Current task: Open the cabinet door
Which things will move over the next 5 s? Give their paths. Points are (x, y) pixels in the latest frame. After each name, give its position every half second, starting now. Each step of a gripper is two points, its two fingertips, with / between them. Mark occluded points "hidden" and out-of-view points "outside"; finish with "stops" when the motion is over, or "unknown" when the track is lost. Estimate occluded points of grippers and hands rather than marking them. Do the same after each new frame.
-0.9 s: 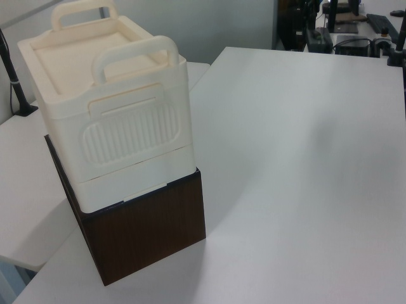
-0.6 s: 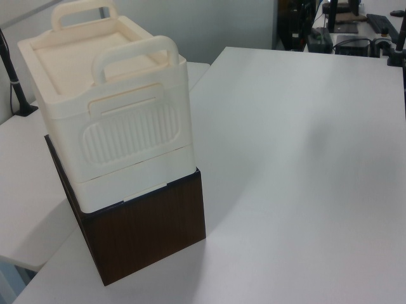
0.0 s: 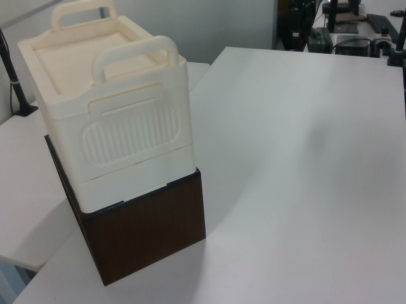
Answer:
cream plastic cabinet door: hidden hidden hidden hidden hidden hidden hidden hidden (165, 83) (173, 80) (184, 74)
gripper: (309, 35)/(299, 44) (299, 40)/(291, 48) (246, 58)/(246, 70) (211, 75)/(219, 93) (195, 90)/(204, 108) (192, 92)/(198, 105) (183, 96)/(187, 105) (182, 106)/(184, 111) (190, 104)/(192, 108) (216, 93)/(218, 97) (260, 43)/(263, 51)

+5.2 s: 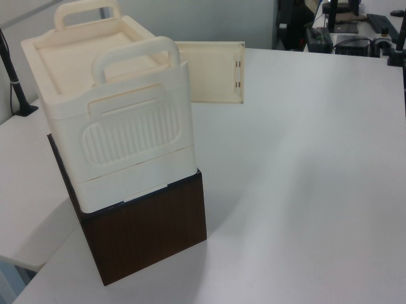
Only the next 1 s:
gripper: (278, 27)/(279, 39) (309, 16)/(301, 27) (315, 17)/(306, 27)

